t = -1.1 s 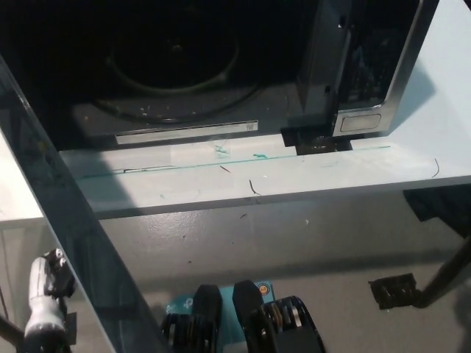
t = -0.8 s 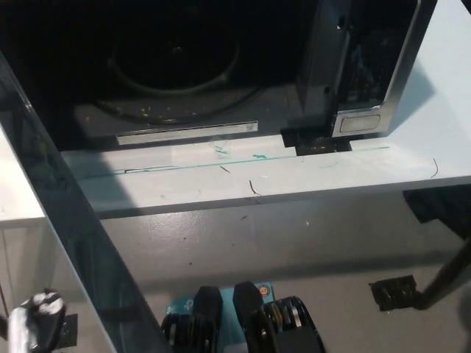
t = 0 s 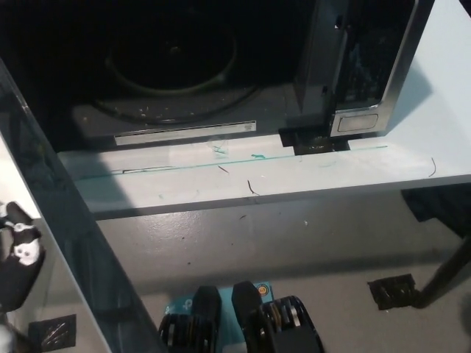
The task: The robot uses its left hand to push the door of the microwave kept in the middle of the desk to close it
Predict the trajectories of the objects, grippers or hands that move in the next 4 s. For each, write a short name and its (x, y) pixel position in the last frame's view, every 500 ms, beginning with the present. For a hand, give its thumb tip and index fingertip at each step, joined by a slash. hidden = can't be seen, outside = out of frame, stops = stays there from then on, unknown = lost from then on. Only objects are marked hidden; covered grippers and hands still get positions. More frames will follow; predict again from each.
microwave door with dark glass: (74, 231) (102, 222) (185, 147) (172, 76) stops
left robot hand: (11, 204)/(3, 229) (57, 188)/(52, 219) (110, 99)/(99, 129) (186, 39)/(169, 67) (194, 62)/(176, 91) (148, 147)/(132, 177) (95, 238)/(85, 264) (71, 248)/(64, 268) (58, 248)/(53, 267)

